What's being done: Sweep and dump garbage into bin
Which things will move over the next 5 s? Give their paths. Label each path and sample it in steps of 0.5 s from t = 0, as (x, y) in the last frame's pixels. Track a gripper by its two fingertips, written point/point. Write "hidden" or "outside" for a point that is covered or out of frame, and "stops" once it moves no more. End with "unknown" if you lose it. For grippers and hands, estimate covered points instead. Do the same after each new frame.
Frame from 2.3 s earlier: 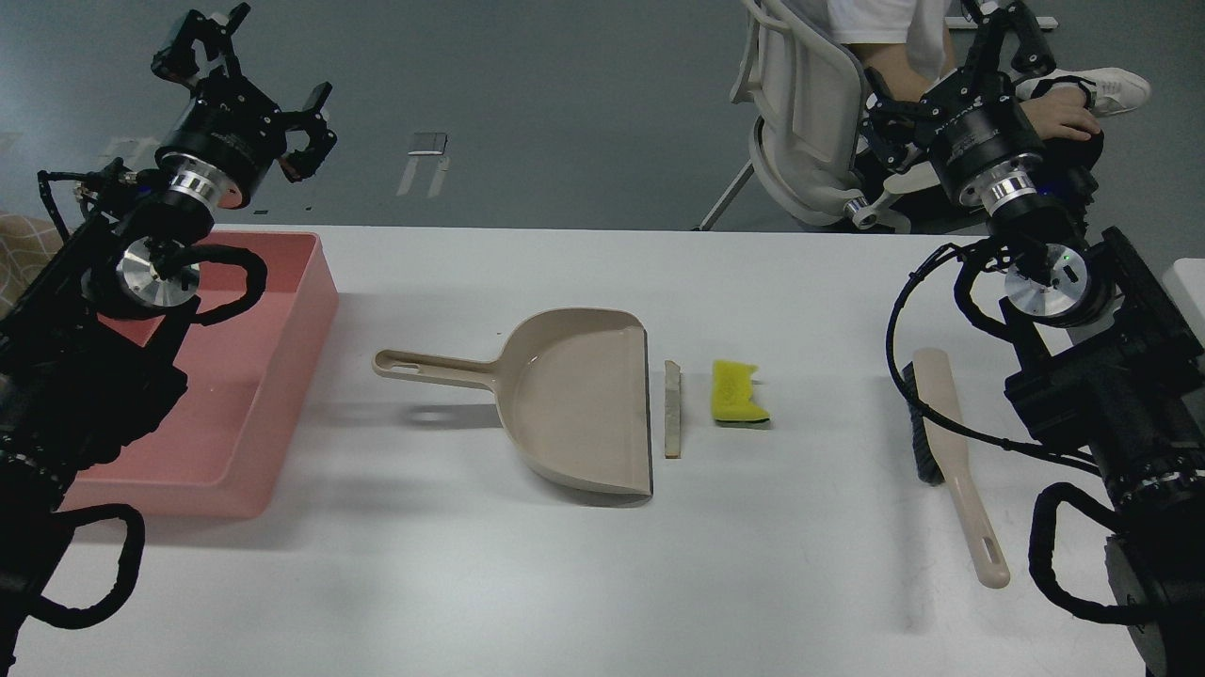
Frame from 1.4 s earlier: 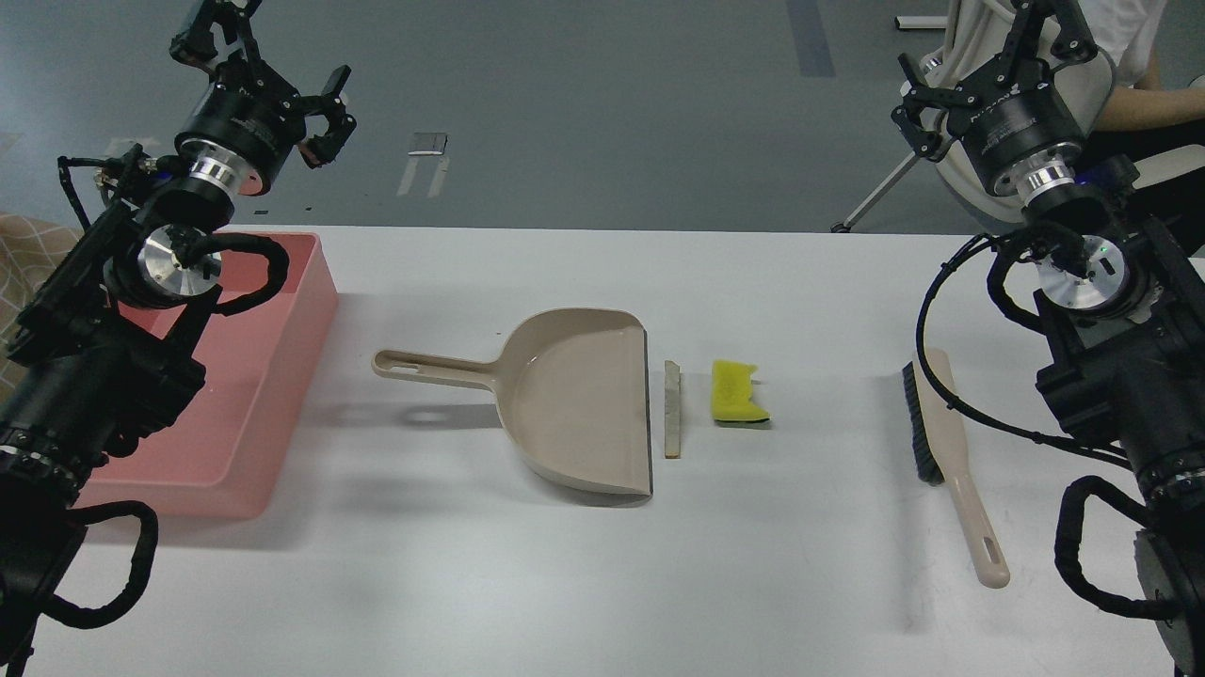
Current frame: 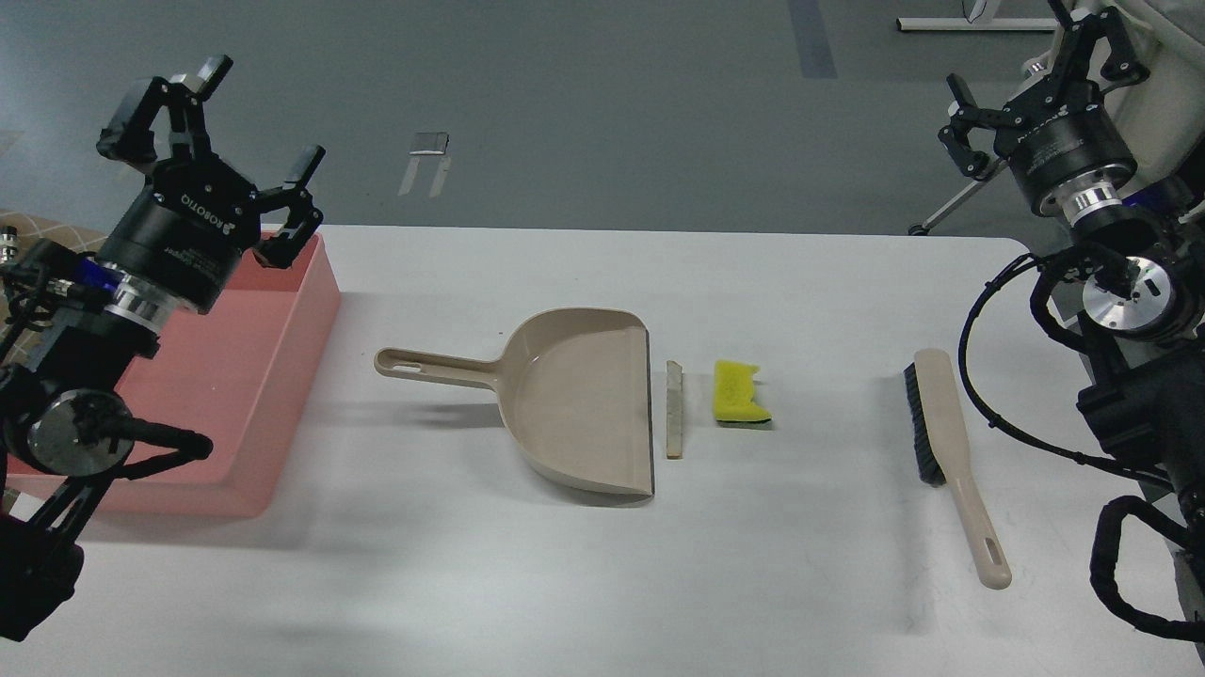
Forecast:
beige dustpan: (550, 397) (550, 397) (550, 397) (550, 397) (550, 397) (550, 397) (550, 397) (550, 397) (557, 378) (565, 361) (555, 351)
robot's left gripper: (216, 68)/(304, 147) (230, 271)/(297, 339) (359, 354)/(380, 407) (404, 360)/(413, 405) (419, 340)/(425, 382) (427, 328)/(431, 366) (435, 335)/(438, 367) (436, 335)/(438, 359) (437, 337)/(438, 352) (442, 324)/(442, 328) (424, 293)/(424, 297)
robot's right gripper: (1054, 2)/(960, 73) (1066, 12)/(970, 81) (1072, 16)/(976, 85) (1076, 21)/(981, 90) (1074, 30)/(980, 98) (1074, 32)/(980, 100) (1074, 33)/(980, 101) (1073, 38)/(980, 105) (1073, 38)/(980, 105) (1073, 43)/(980, 110) (1104, 9)/(1040, 99)

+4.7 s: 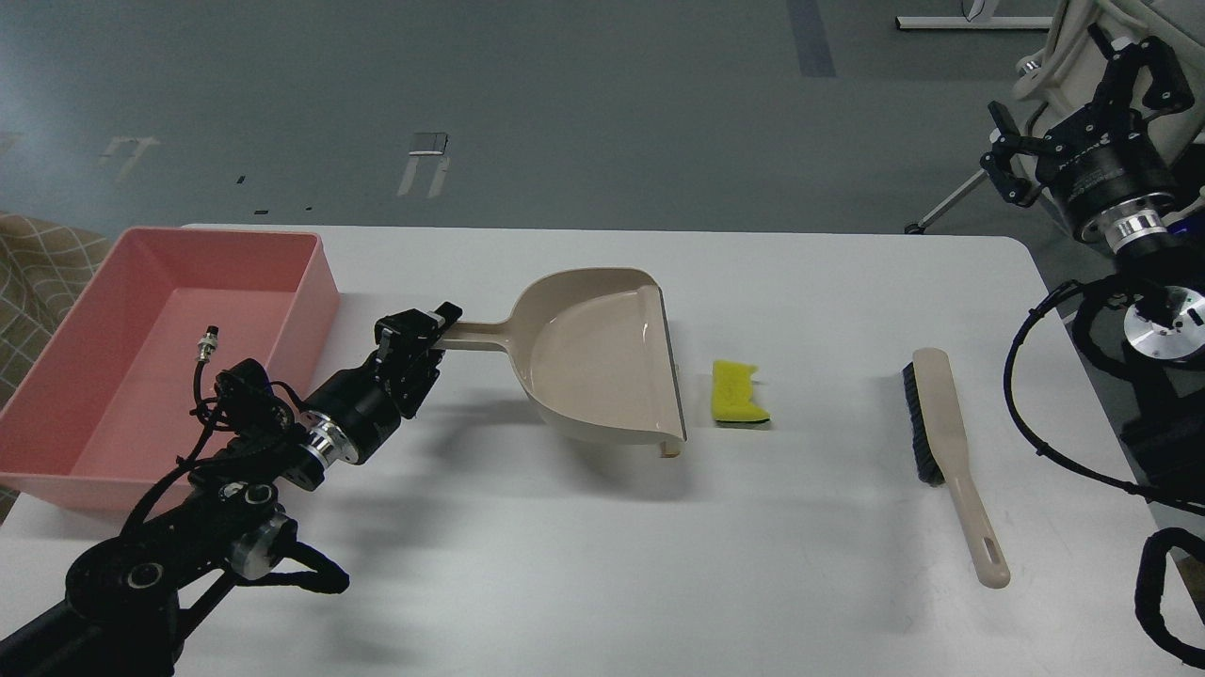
beige dustpan: (569, 354) (542, 348) (548, 351) (555, 355) (561, 359) (563, 361) (562, 362) (561, 361) (559, 359) (557, 362) (541, 381)
beige hand brush: (949, 457) (949, 457) (949, 457) (949, 457) (949, 457) (951, 458) (954, 459) (952, 459) (948, 459) (938, 459) (886, 440)
robot's left gripper: (445, 310)/(445, 313) (419, 295)/(418, 298) (427, 302)/(427, 304) (431, 302)/(431, 302) (435, 304)/(435, 304) (439, 308)/(439, 308) (439, 311)/(439, 311) (437, 310)/(437, 310) (436, 309)/(436, 309) (435, 312)/(435, 312) (417, 328)/(417, 328)
robot's right gripper: (1100, 29)/(1005, 100) (1093, 63)/(1095, 137) (990, 226)/(1045, 249) (974, 382)/(1028, 402) (954, 442)/(1007, 459) (949, 468)/(993, 483) (941, 486)/(974, 498) (934, 491)/(960, 501) (928, 496)/(952, 504) (940, 504)/(940, 504) (888, 482)/(888, 482)

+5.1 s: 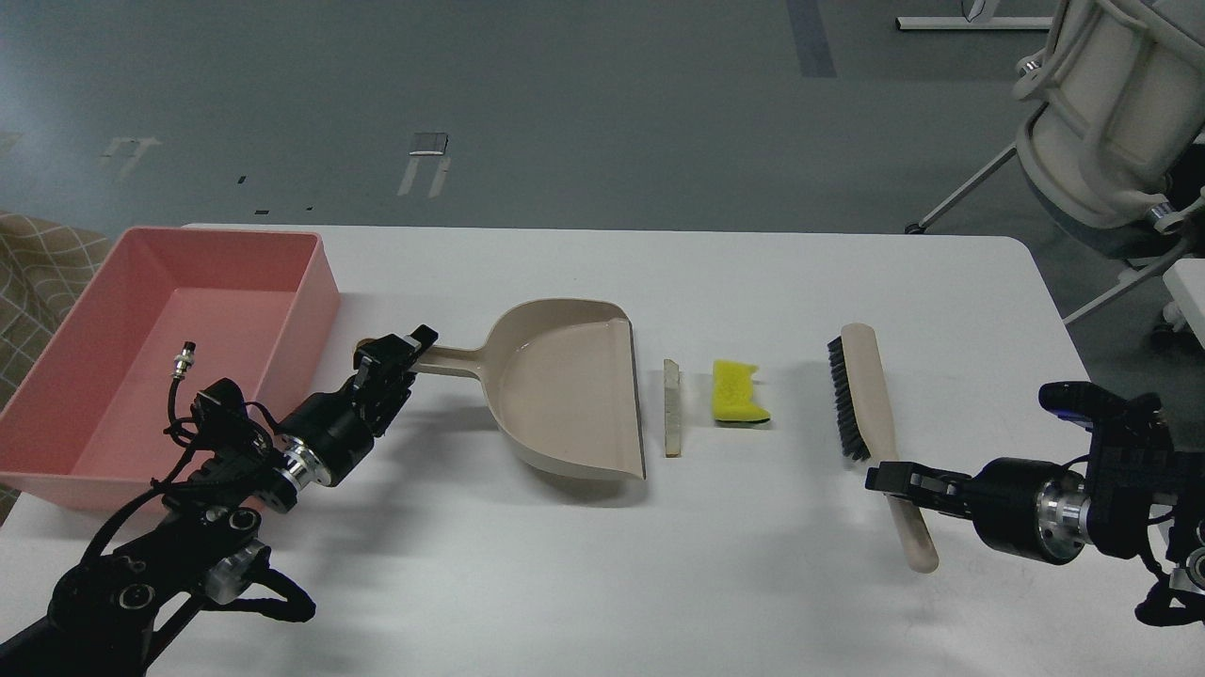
beige dustpan: (539, 384) (547, 404) (550, 402) (550, 401) (550, 399) (555, 402) (570, 397) (587, 408) (587, 407) (585, 394) (572, 334)
beige hand brush: (877, 436) (818, 432) (733, 430) (634, 429) (664, 342) (748, 416) (757, 430) (757, 436) (709, 400) (738, 340) (836, 372)
yellow and green sponge piece: (738, 393) (727, 390) (692, 384) (645, 378) (609, 371) (616, 372) (634, 365) (660, 368) (610, 370) (587, 355) (573, 296)
triangular white bread slice: (672, 408) (672, 408) (665, 408) (652, 408) (650, 404) (657, 404) (672, 401) (689, 406) (658, 404) (627, 392) (615, 333)
robot's left gripper: (421, 337)/(421, 337) (435, 354)/(435, 354) (436, 347)/(436, 347) (435, 346)/(435, 346) (436, 345)/(436, 345) (441, 344)/(441, 344) (455, 339)/(455, 339) (477, 343)/(477, 343) (476, 342)/(476, 342) (473, 337)/(473, 337) (459, 297)/(459, 297)
robot's right gripper: (873, 479)/(873, 479) (809, 477)/(809, 477) (729, 468)/(729, 468) (621, 473)/(621, 473) (661, 387)/(661, 387) (741, 454)/(741, 454) (749, 467)/(749, 467) (745, 475)/(745, 475) (675, 459)/(675, 459) (747, 371)/(747, 371) (868, 421)/(868, 421)

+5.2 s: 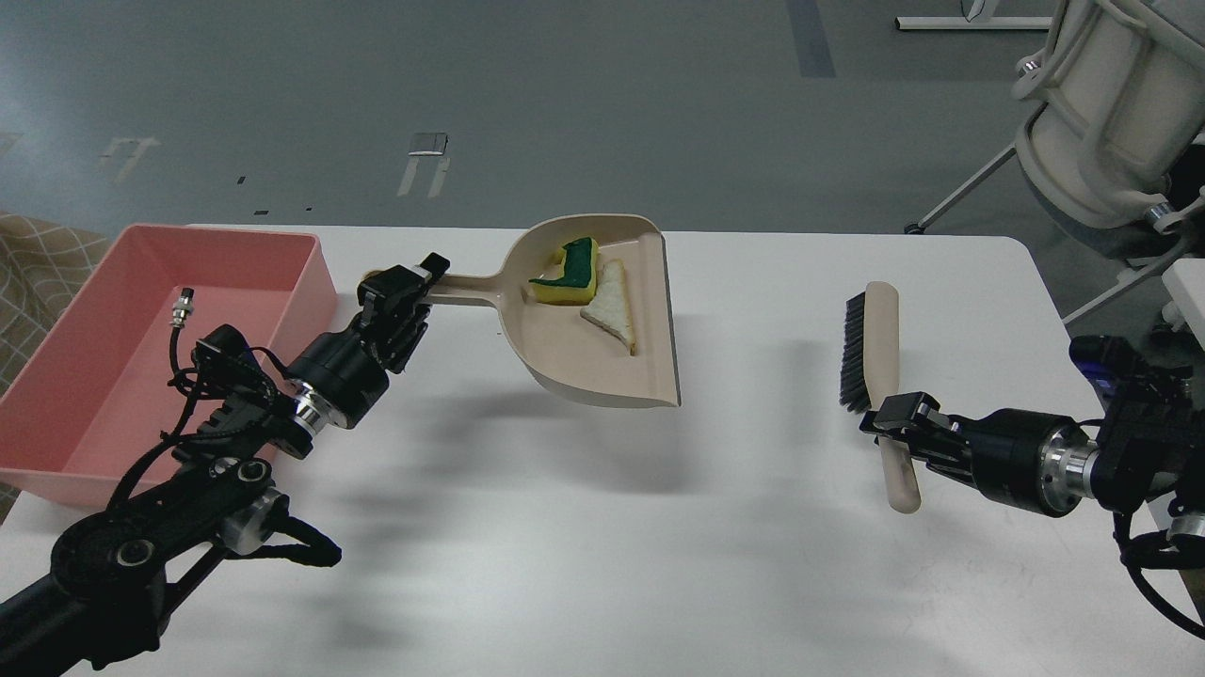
beige dustpan: (567, 308) (420, 258) (277, 235) (147, 260) (83, 300) (54, 314) (41, 264) (36, 230) (165, 178) (345, 235) (455, 302)
beige hand brush: (879, 385) (881, 389) (884, 388) (886, 385) (887, 380) (883, 377) (877, 375) (880, 373) (906, 361) (960, 361) (974, 368)
yellow and green sponge piece: (567, 271) (420, 230) (278, 215) (142, 248) (70, 287) (74, 295) (128, 260) (224, 309) (247, 327) (247, 327) hidden
triangular white bread slice: (610, 307) (468, 263) (331, 245) (198, 274) (126, 317) (120, 336) (188, 321) (246, 350) (256, 361) (256, 361) hidden
robot's left gripper: (420, 253)/(420, 253) (294, 209)/(294, 209) (116, 214)/(116, 214) outside outside outside outside outside outside (233, 150)/(233, 150) (316, 219)/(316, 219)
robot's right gripper: (869, 425)/(869, 425) (872, 428)/(872, 428) (873, 427)/(873, 427) (875, 423)/(875, 423) (875, 419)/(875, 419) (873, 416)/(873, 416) (863, 411)/(863, 411) (866, 411)/(866, 411) (881, 392)/(881, 392) (930, 395)/(930, 395) (969, 401)/(969, 401)

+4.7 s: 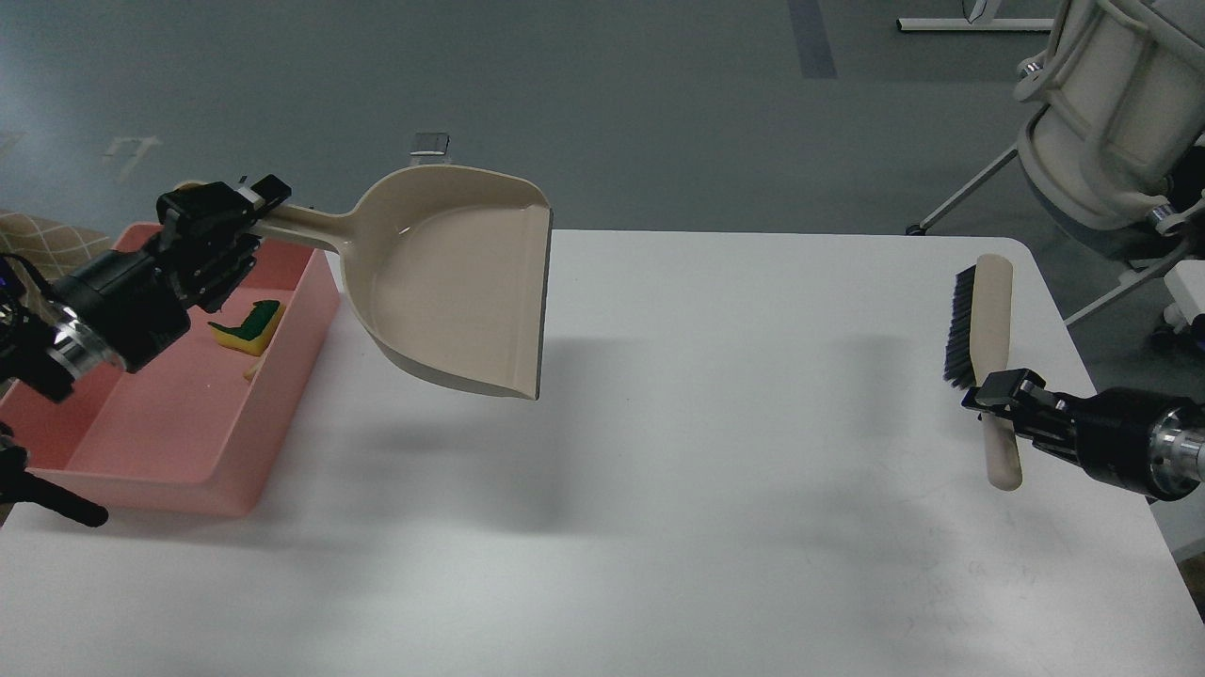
beige dustpan: (425, 275) (478, 323) (532, 351) (574, 361) (563, 389) (559, 389) stops
beige hand brush: (987, 363) (964, 372) (1009, 386) (1048, 397) (1045, 401) (1030, 406) (1025, 418) (1015, 442) (1006, 448) (1002, 456) (1002, 457)
robot's left gripper: (266, 181)/(266, 181) (347, 245)/(347, 245) (434, 288)/(434, 289) (449, 309)/(449, 311) (445, 334)/(445, 336) (442, 320)/(436, 351) (432, 321)/(425, 360) (411, 313)/(401, 362) (380, 308)/(369, 358) (357, 284)/(348, 335) (356, 243)/(352, 298)
robot's right gripper: (970, 401)/(970, 401) (953, 413)/(953, 413) (1026, 444)/(1026, 444) (1040, 440)/(1040, 440) (1035, 445)/(1035, 445) (1021, 448)/(1021, 448) (1014, 457)/(1014, 457) (1009, 487)/(1009, 487) (997, 491)/(997, 491) (993, 496)/(993, 496) (984, 495)/(1013, 506)

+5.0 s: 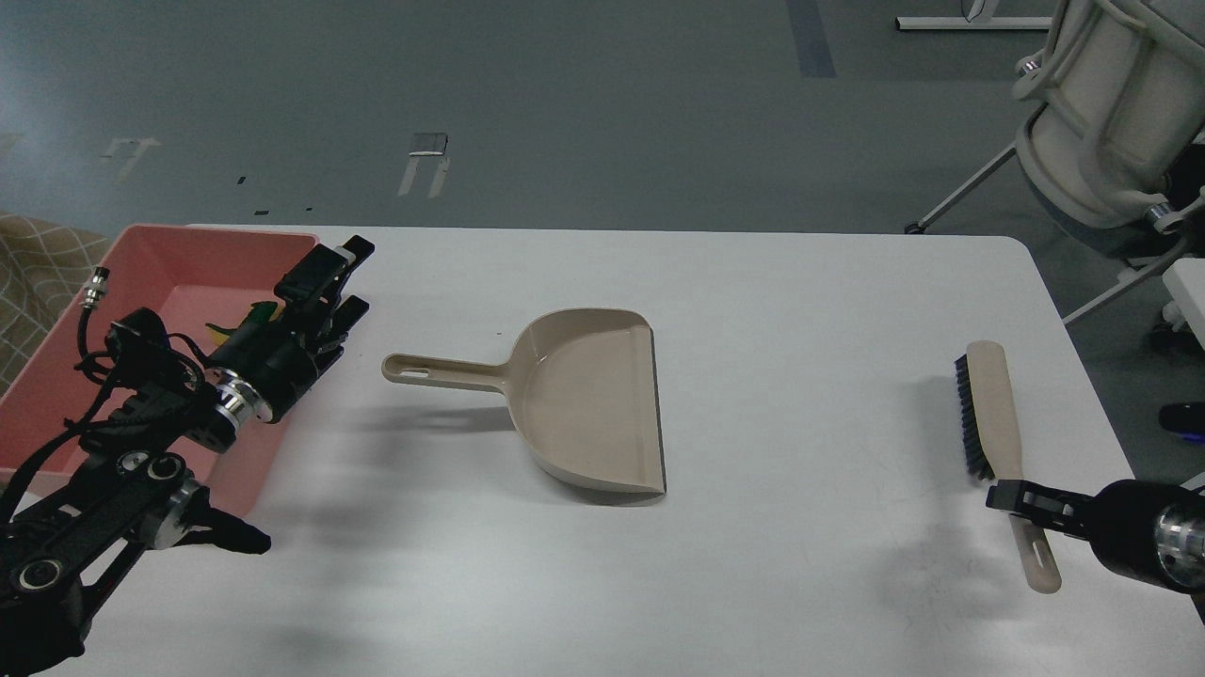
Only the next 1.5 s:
robot's left gripper: (355, 242)/(352, 297) (333, 219)/(337, 277) (300, 158)/(312, 222) (202, 79)/(241, 154)
robot's right gripper: (983, 494)/(1014, 506) (970, 471)/(1035, 497) (1040, 271)/(1080, 328) (1075, 119)/(1020, 205)

